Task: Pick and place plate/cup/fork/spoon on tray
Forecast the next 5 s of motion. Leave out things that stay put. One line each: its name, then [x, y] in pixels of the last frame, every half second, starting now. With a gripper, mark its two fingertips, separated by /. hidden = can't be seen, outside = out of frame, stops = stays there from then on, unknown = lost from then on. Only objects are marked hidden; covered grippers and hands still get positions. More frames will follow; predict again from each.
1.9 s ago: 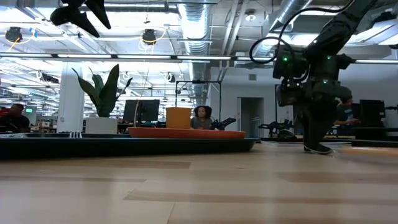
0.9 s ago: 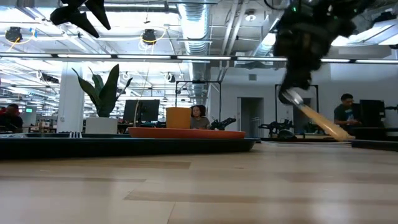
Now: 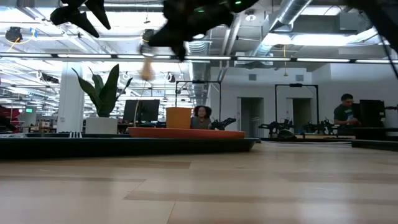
metal spoon with wooden handle: [147, 62] [72, 82] [55, 111] [49, 113] [39, 140] stops
metal fork: [58, 140] [58, 140] [58, 140] [58, 140] [67, 141] stops
robot's left gripper: [100, 37]/[110, 30] [99, 38]/[109, 31] [99, 38]/[109, 31] [99, 38]/[109, 30] [99, 38]/[109, 31] [92, 52]/[103, 44] [100, 68]/[104, 60] [97, 110]/[97, 110] [63, 113]/[63, 113] [64, 124]/[64, 124] [66, 146]/[66, 146]
robot's right gripper: [149, 43]/[149, 43] [94, 53]/[94, 53] [74, 78]/[74, 78] [74, 76]/[75, 77] [73, 71]/[79, 80] [157, 25]/[157, 39] outside outside outside stops

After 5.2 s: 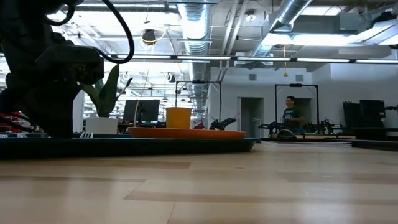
metal fork: [68, 141] [68, 141] [68, 141] [71, 141] [78, 141] stops
robot's left gripper: [68, 146]/[68, 146] [76, 138]/[76, 138] [60, 137]/[60, 137] [57, 147]/[57, 147] [67, 146]/[67, 146] [74, 145]/[74, 145] [96, 100]/[96, 100] outside outside outside [87, 13]/[87, 13]
robot's right gripper: outside outside outside outside outside outside outside outside outside outside [314, 16]/[309, 26]

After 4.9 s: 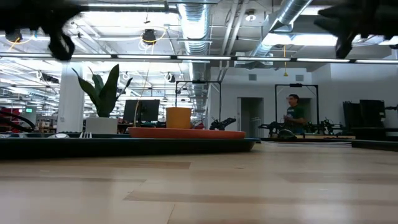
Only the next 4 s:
robot's left gripper: [87, 6]/[87, 6] [92, 26]/[92, 26] [94, 46]/[94, 46] stops
robot's right gripper: [317, 12]/[312, 23] [307, 52]/[305, 61] [311, 64]/[307, 72] stops

